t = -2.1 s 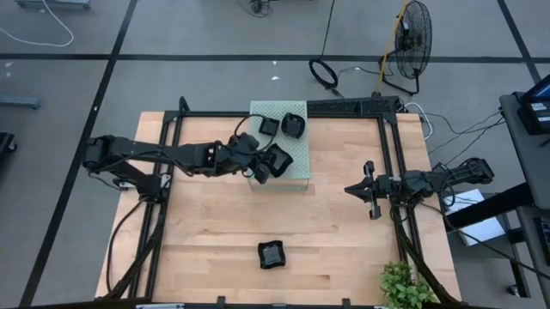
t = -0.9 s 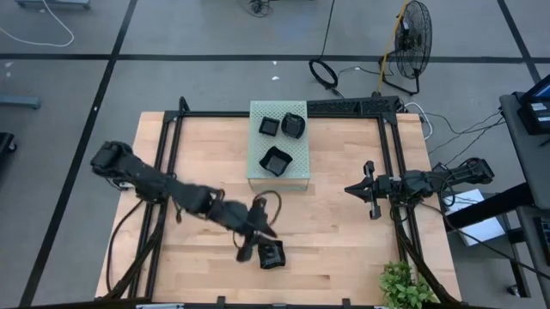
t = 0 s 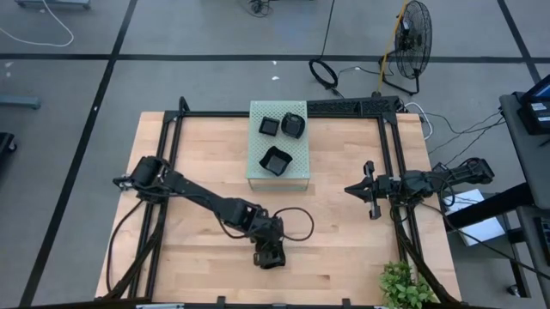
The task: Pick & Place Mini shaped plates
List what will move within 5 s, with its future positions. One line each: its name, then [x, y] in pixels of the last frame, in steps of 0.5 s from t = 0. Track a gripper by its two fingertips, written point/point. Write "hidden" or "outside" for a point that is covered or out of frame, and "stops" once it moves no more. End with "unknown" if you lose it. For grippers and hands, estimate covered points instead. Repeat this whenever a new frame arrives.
black wavy square plate: [272, 254] [272, 254] [268, 251] [266, 249] [266, 249] [267, 248] [272, 239] [281, 213] [279, 186] [276, 159] [275, 159]
robot's left gripper: [273, 242]/[273, 247] [265, 242]/[266, 251] [261, 237]/[262, 245] [267, 226]/[267, 235] [270, 229]/[269, 238] [271, 231]/[270, 239] [272, 232]/[272, 232] [275, 187]/[276, 188] [266, 139]/[267, 139] [266, 142]/[267, 143] [270, 151]/[271, 152]

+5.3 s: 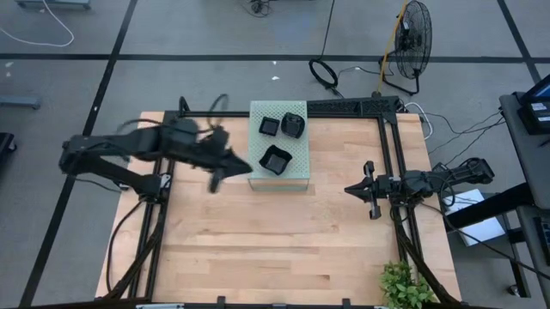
robot's left gripper: [255, 165]/[255, 166] [199, 173]/[198, 174] [211, 180]/[210, 182] [215, 194]/[214, 196] stops

